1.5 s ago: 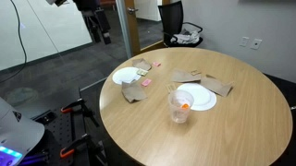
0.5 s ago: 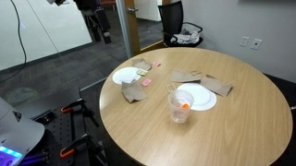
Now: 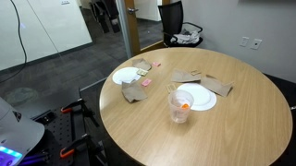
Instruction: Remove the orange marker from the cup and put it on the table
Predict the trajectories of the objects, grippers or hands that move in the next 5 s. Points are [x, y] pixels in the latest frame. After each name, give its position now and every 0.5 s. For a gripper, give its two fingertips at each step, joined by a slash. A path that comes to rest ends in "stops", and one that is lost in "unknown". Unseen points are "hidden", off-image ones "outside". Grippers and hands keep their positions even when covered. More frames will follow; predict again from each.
gripper: [118, 31]/[108, 32] [133, 15]/[118, 19] [148, 16]/[126, 21] [163, 33]/[136, 39] [171, 53]/[141, 57] [181, 61]/[151, 66] [188, 70]/[159, 75] [189, 70]/[161, 75] [186, 77]/[162, 81] [185, 83]/[168, 86] [187, 90]/[175, 92]

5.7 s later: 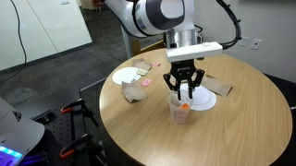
orange marker: [181, 111] [181, 111] [181, 111] [182, 112] [183, 109] [182, 95] [176, 79] [162, 74] [147, 75] [139, 83] [136, 89]
gripper: [190, 97]/[180, 99] [190, 101]/[180, 102] [190, 104]/[182, 105] [188, 106]/[183, 107] [188, 105]/[183, 106] [187, 92]/[182, 93] [182, 75]/[177, 77] [162, 66]/[157, 67] [150, 74]/[146, 74] [141, 83]/[137, 84] [137, 91]/[133, 91]

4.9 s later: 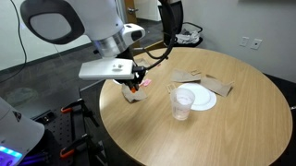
orange marker: [136, 88] [136, 93] [136, 96] [134, 101] [137, 106] [140, 110] [142, 113] stops
gripper: [138, 89]/[133, 89] [138, 95]/[133, 95] [135, 101]/[131, 101] [133, 108]/[129, 107] [137, 111]/[133, 111] [140, 116]/[137, 115] [144, 120]/[137, 118] [148, 121]/[131, 117] [149, 116]/[130, 112] [148, 108]/[129, 104] [150, 100]/[132, 95]

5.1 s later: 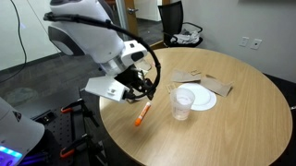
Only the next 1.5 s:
gripper: [151, 98]/[133, 94] [159, 81]/[139, 78] [161, 49]/[140, 50] [162, 42]/[140, 44]

